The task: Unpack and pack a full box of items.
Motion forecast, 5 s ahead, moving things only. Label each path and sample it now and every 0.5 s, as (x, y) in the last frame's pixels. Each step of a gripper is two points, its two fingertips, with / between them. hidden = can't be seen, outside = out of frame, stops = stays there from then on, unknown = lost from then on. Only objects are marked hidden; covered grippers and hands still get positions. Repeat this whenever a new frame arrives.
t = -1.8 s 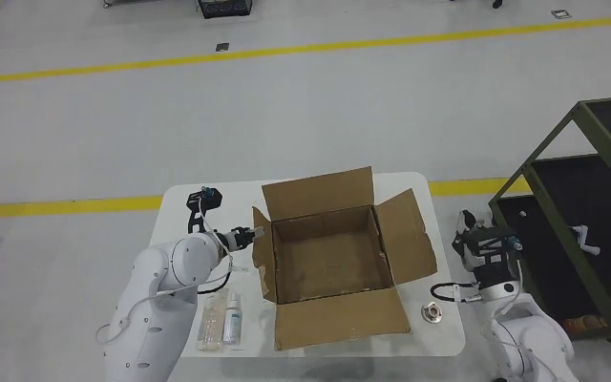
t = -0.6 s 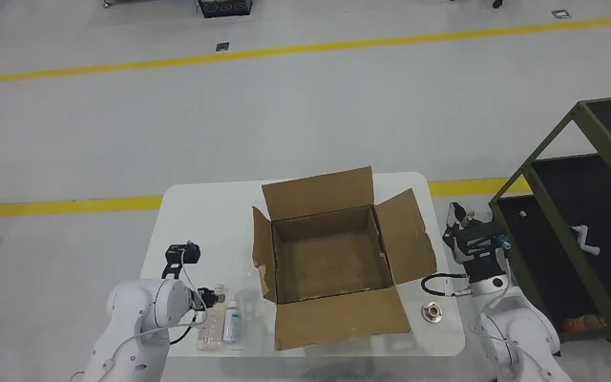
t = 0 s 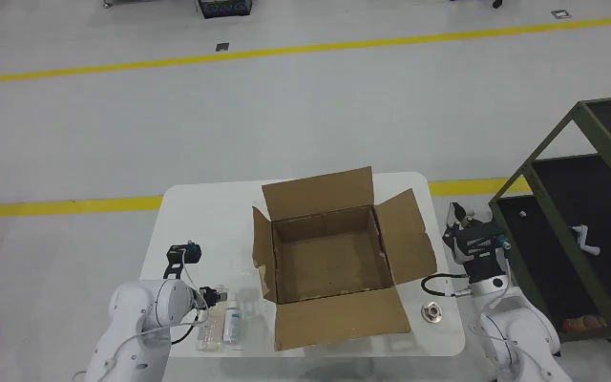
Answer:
clear plastic bottle with blue label: (213, 320) (213, 320) (213, 320) (213, 320) (211, 320) (210, 319) (207, 316) (205, 312) (206, 310) (212, 309) (214, 308)
robot's left gripper: (174, 299)/(229, 297) (178, 315)/(230, 315) (175, 318)/(225, 317) (179, 321)/(225, 322) (185, 321)/(229, 323) (186, 322)/(227, 322) (187, 322)/(224, 322) (190, 316)/(215, 317) (196, 306)/(223, 309) (202, 303)/(228, 309) (202, 301)/(229, 308)
robot's right gripper: (448, 203)/(449, 203) (448, 203)/(449, 203) (448, 203)/(449, 203) (448, 203)/(449, 203) (448, 203)/(449, 203) (448, 203)/(449, 203) (448, 203)/(449, 203) (449, 202)/(450, 202) (473, 210)/(487, 208) (452, 232)/(457, 231) (434, 244)/(484, 230)

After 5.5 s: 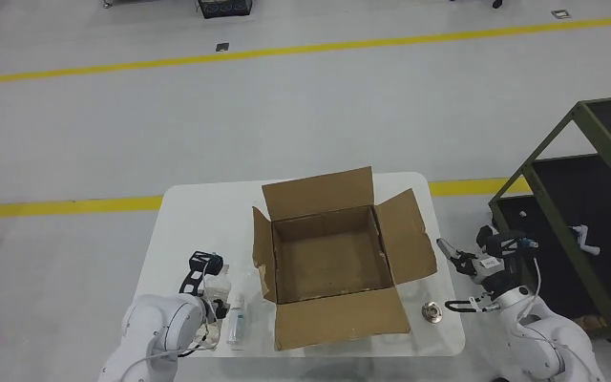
clear plastic bottle with blue label: (214, 308) (214, 308) (214, 308) (214, 308) (216, 308) (220, 306) (198, 299) (189, 289) (196, 282) stops
white spray bottle: (237, 321) (237, 321) (237, 321) (237, 321) (237, 321) (240, 324) (248, 333) (252, 336) stops
robot's left gripper: (202, 301)/(229, 308) (202, 301)/(229, 308) (202, 301)/(229, 308) (202, 301)/(229, 308) (202, 301)/(229, 308) (189, 296)/(240, 309) (184, 296)/(236, 309) (182, 294)/(234, 307) (175, 276)/(226, 284) (175, 277)/(225, 284) (169, 279)/(218, 279)
robot's right gripper: (434, 244)/(484, 230) (434, 244)/(484, 230) (434, 244)/(484, 230) (434, 244)/(484, 230) (434, 244)/(484, 230) (445, 234)/(465, 229) (455, 231)/(455, 231) (457, 227)/(458, 226) stops

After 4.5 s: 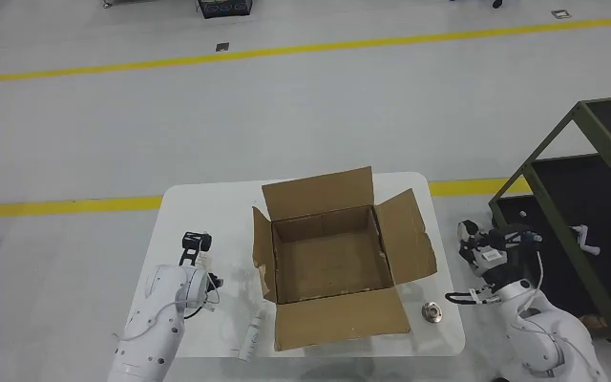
clear plastic bottle with blue label: (197, 281) (196, 281) (196, 281) (196, 281) (196, 281) (196, 281) (193, 281) (187, 268) (187, 254) (198, 244) (215, 236)
robot's left gripper: (175, 277)/(225, 284) (169, 279)/(218, 279) (167, 284)/(215, 283) (167, 283)/(214, 285) (165, 284)/(213, 285) (164, 287)/(211, 284) (169, 288)/(209, 286) (176, 277)/(200, 274) (172, 257)/(197, 252) (180, 254)/(204, 251) (181, 253)/(205, 250)
robot's right gripper: (457, 224)/(458, 224) (457, 224)/(457, 224) (457, 224)/(457, 223) (456, 224)/(457, 224) (456, 225)/(457, 225) (457, 226)/(458, 225) (458, 225)/(458, 225) (457, 223)/(457, 223) (415, 240)/(445, 231) (396, 250)/(426, 240) (396, 246)/(396, 246)

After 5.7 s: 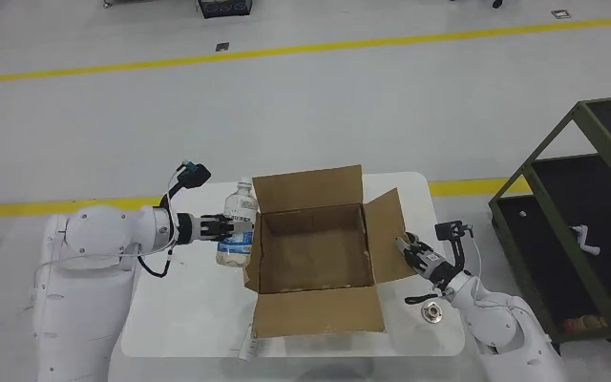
open cardboard box: (320, 251) (322, 248) (320, 247) (318, 246) (319, 245) (320, 244) (319, 244) (318, 244) (316, 244) stops
clear plastic bottle with blue label: (238, 225) (243, 230) (266, 240) (289, 250) (301, 251) (298, 249) (293, 248) (296, 250) (290, 249) (291, 252) (293, 255)
robot's left gripper: (234, 226)/(252, 227) (241, 232)/(258, 232) (275, 238)/(292, 238) (289, 257)/(309, 251) (294, 257)/(312, 251) (298, 246)/(321, 243) (282, 252)/(305, 248) (287, 255)/(310, 251) (278, 253)/(302, 250) (273, 254)/(299, 251) (261, 252)/(307, 244)
robot's right gripper: (395, 239)/(395, 239) (397, 239)/(397, 239) (392, 235)/(393, 235) (392, 232)/(393, 232) (393, 233)/(394, 233) (391, 233)/(391, 233) (393, 232)/(393, 232) (390, 232)/(391, 232) (389, 233)/(389, 233) (388, 231)/(388, 231) (385, 224)/(385, 224)

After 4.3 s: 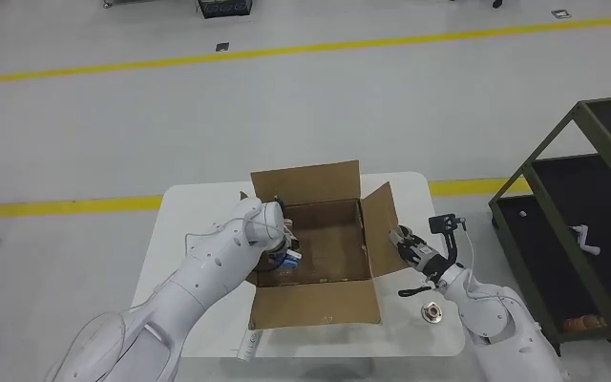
robot's left gripper: (275, 255)/(299, 252) (261, 254)/(305, 248) (273, 243)/(318, 237) (274, 234)/(319, 232) (269, 235)/(314, 232) (259, 227)/(307, 233) (217, 230)/(269, 237) (183, 247)/(234, 259) (201, 275)/(247, 290) (214, 293)/(257, 307) (214, 293)/(257, 307)
robot's right gripper: (388, 232)/(388, 232) (387, 226)/(388, 226) (387, 227)/(387, 227) (386, 226)/(411, 220) (409, 217)/(453, 200) (432, 205)/(433, 204) (425, 205)/(425, 205) (422, 204)/(423, 204) (422, 205)/(423, 204) (420, 207)/(426, 205) (402, 220)/(431, 219)

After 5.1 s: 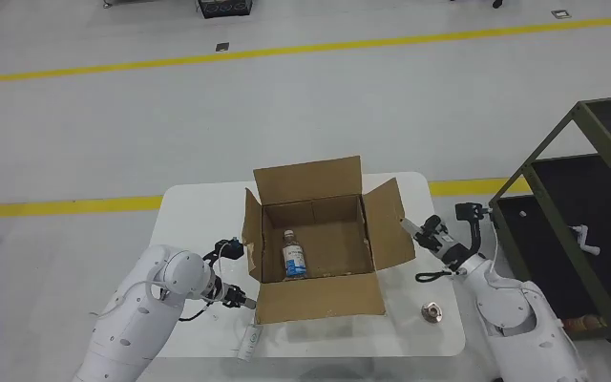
open cardboard box: (321, 239) (321, 239) (323, 235) (327, 230) stops
clear plastic bottle with blue label: (294, 256) (294, 256) (295, 253) (300, 248) stops
robot's left gripper: (214, 293)/(257, 307) (214, 293)/(257, 307) (216, 296)/(256, 318) (209, 310)/(248, 331) (211, 310)/(249, 333) (223, 323)/(263, 344) (225, 320)/(265, 342) (229, 327)/(269, 352) (229, 323)/(269, 348) (236, 327)/(263, 343) (237, 328)/(263, 345)
robot's right gripper: (403, 221)/(421, 221) (387, 224)/(397, 226) (397, 219)/(398, 219) (400, 217)/(401, 217) (403, 218)/(403, 218) (403, 220)/(403, 220) stops

